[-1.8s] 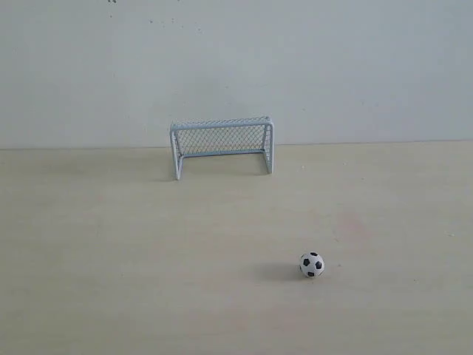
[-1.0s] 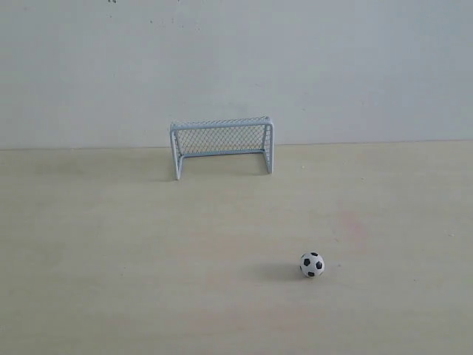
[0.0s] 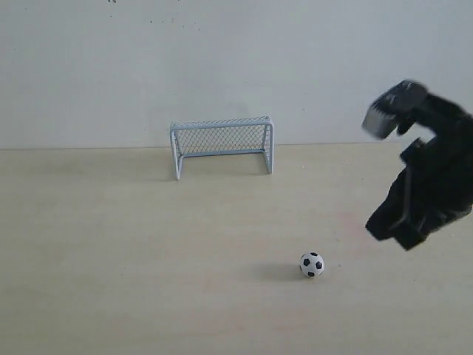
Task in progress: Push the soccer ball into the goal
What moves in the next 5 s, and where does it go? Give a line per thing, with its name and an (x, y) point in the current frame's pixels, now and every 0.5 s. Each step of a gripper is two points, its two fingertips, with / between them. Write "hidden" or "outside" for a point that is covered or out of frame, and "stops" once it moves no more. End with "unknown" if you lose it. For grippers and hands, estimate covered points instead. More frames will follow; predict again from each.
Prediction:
robot's right gripper: (371, 230)/(371, 230) (374, 268)/(374, 268) (374, 268)/(374, 268) (360, 251)/(360, 250) (351, 232)/(351, 232) (391, 210)/(391, 210) (419, 156)/(419, 155) (400, 224)/(400, 224) (395, 248)/(395, 248) (364, 276)/(364, 275) (347, 283)/(346, 283)

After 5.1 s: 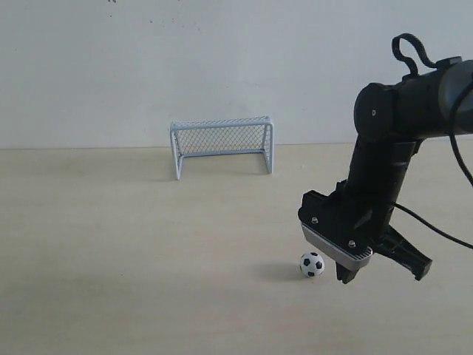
black and white soccer ball: (312, 265) (312, 265) (312, 265) (312, 265) (292, 248) (236, 162) (245, 158) (247, 166) (223, 177) (198, 187) (171, 197)
robot's right gripper: (345, 280)/(344, 280) (339, 280)/(339, 280) (336, 282)/(336, 282) (358, 300)/(358, 300) (375, 310)/(374, 310) (365, 93)/(365, 93) (465, 81)/(465, 81) (463, 118)/(463, 118) outside outside outside

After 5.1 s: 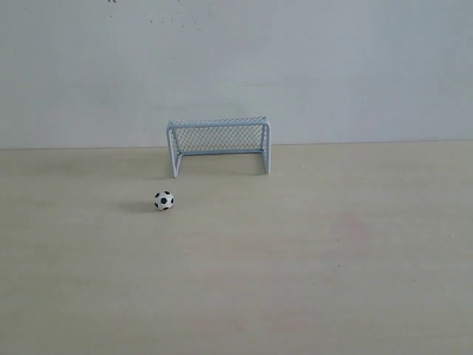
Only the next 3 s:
black and white soccer ball: (163, 200) (134, 218) (102, 244) (69, 275) (30, 322) hidden hidden

